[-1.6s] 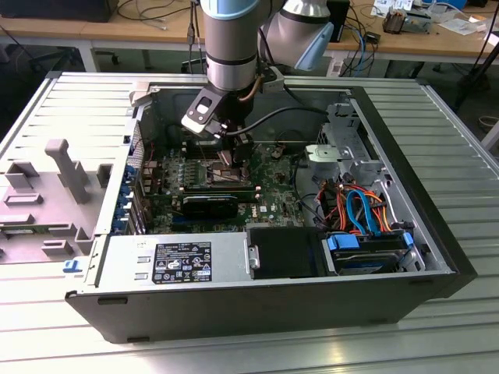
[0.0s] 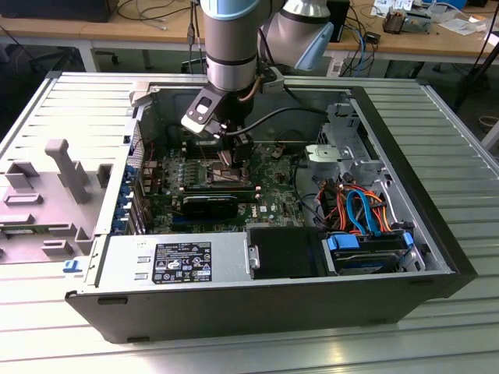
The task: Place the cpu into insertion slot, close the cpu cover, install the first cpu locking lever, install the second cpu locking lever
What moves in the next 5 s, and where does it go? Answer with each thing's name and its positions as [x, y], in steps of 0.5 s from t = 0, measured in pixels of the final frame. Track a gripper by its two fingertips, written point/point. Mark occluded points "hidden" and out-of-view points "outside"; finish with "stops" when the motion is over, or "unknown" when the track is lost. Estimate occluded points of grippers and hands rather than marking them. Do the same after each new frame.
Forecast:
gripper: [236, 166]/[228, 152] [236, 167]/[228, 152] [236, 167]/[228, 152] [235, 167]/[229, 152] [235, 167]/[229, 152] [234, 168]/[230, 153] [233, 169]/[231, 154] [232, 170]/[231, 154] [230, 172]/[229, 156] [228, 175]/[227, 160] [226, 178]/[225, 163]

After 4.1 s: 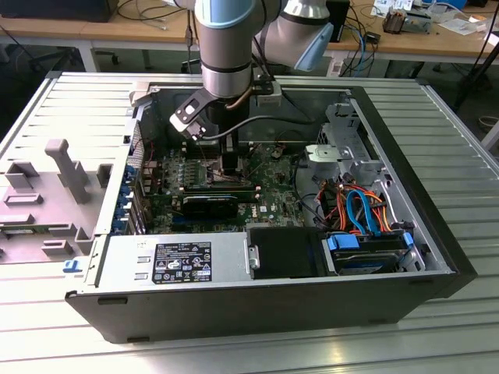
gripper: [230, 173]/[229, 157] [227, 176]/[226, 161] [226, 179]/[225, 163] stops

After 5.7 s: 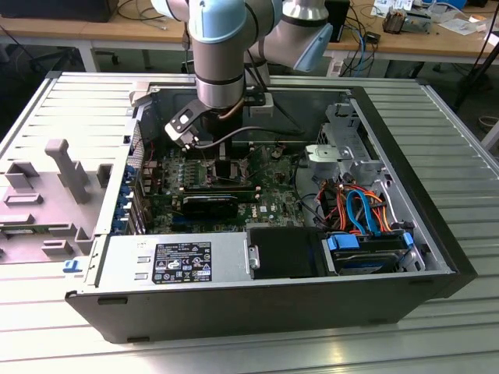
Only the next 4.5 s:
gripper: [224, 181]/[224, 166] [224, 182]/[224, 166] [224, 182]/[224, 165] [224, 181]/[224, 163] [224, 181]/[224, 163] [224, 178]/[224, 160] [224, 171]/[224, 171] [224, 173]/[224, 172] [224, 169]/[224, 169] [225, 165]/[225, 165]

